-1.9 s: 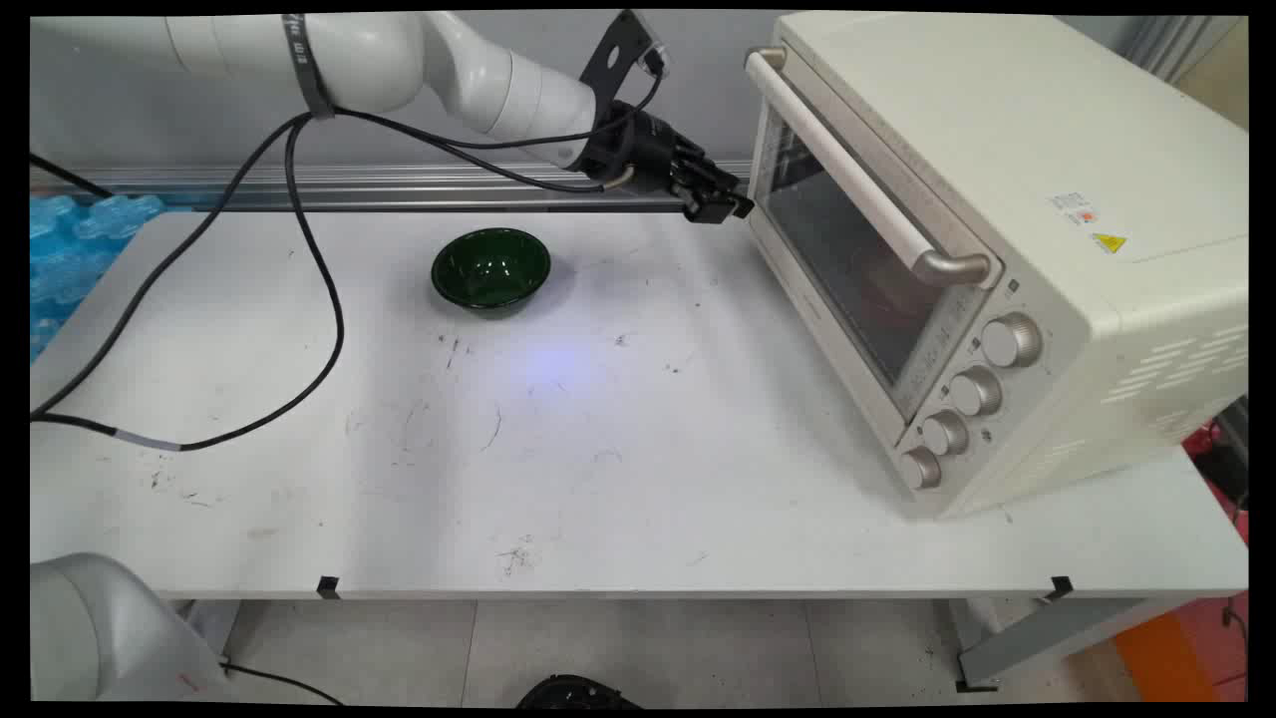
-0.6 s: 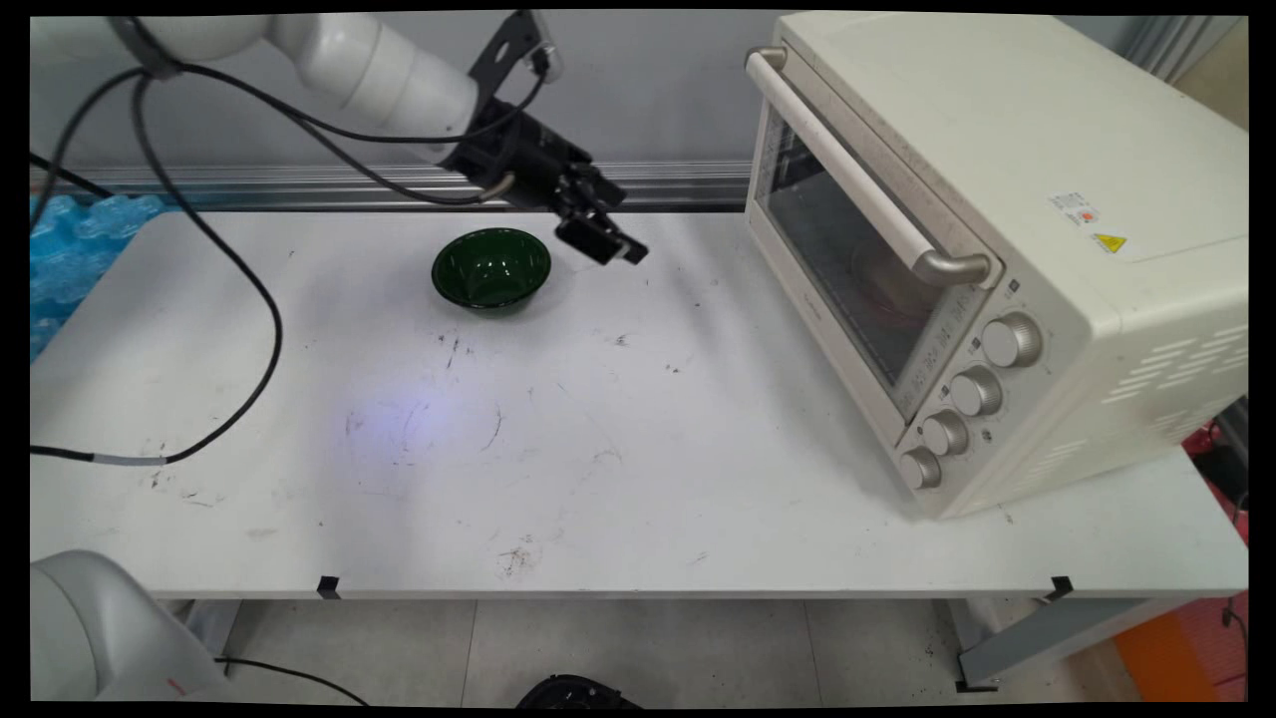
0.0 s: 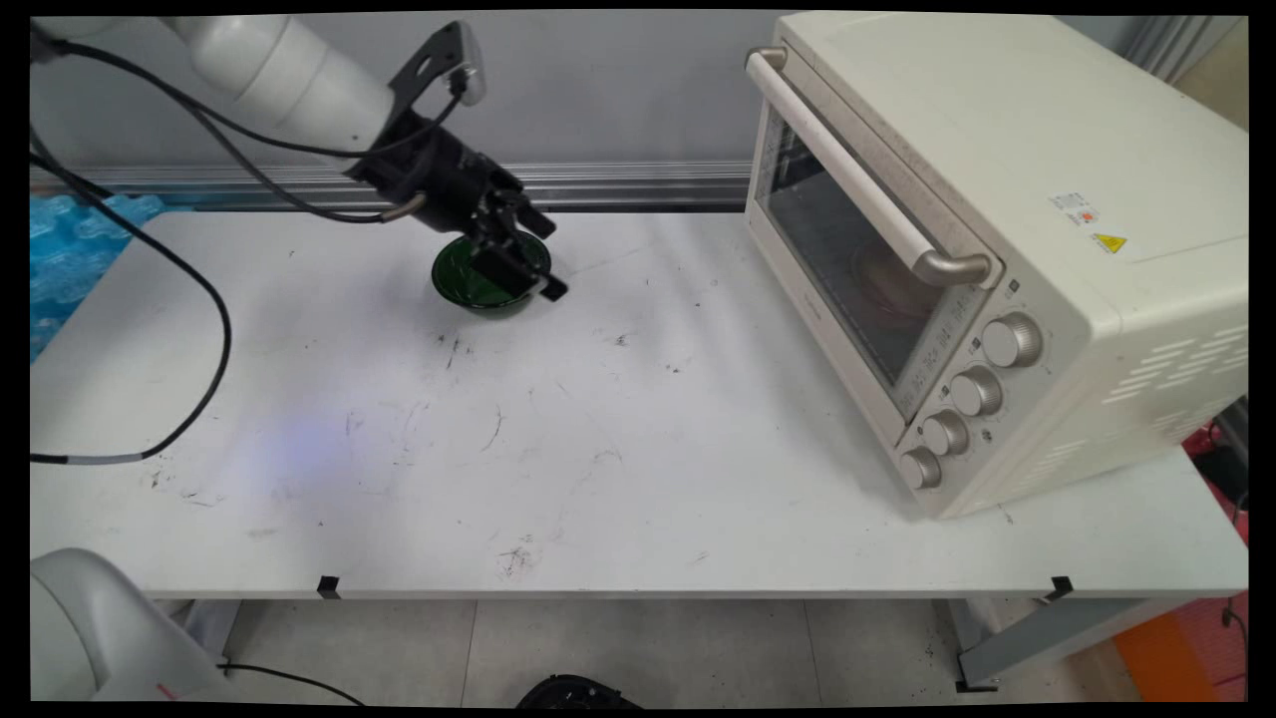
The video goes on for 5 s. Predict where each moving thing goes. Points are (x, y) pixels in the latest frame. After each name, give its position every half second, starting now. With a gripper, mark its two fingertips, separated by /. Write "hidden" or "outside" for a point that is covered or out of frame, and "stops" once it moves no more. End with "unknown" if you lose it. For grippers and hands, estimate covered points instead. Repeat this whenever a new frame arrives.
black robot gripper: (560, 293)/(550, 229) (513, 309)/(506, 239) (509, 297)/(506, 230) (558, 266)/(548, 202) (620, 225)/(604, 165) (689, 180)/(664, 122) (760, 137)/(727, 84) (808, 111)/(778, 63) (827, 97)/(802, 51) (830, 97)/(826, 74) (835, 112)/(841, 96)

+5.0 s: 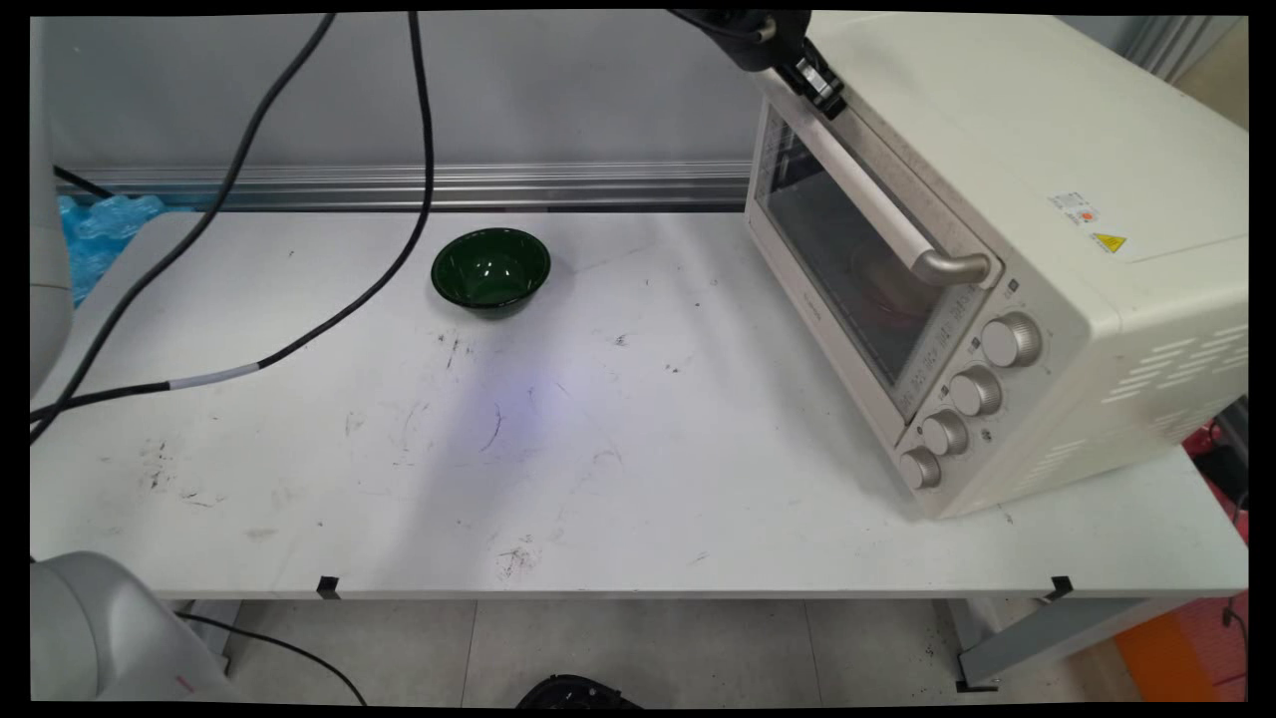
oven door with glass window and handle: (855, 241) (853, 243) (845, 245) (829, 251) (810, 258) (791, 267) (776, 275) (763, 283) (754, 290) (746, 297) (738, 305)
black robot gripper: (835, 112)/(841, 96) (829, 122)/(835, 106) (813, 136)/(819, 120) (783, 158)/(789, 142) (753, 179)/(759, 163) (733, 203)/(739, 187) (713, 218)/(721, 202) (693, 232)/(701, 218) (680, 250)/(688, 236) (670, 269)/(679, 256) (658, 287)/(668, 277)

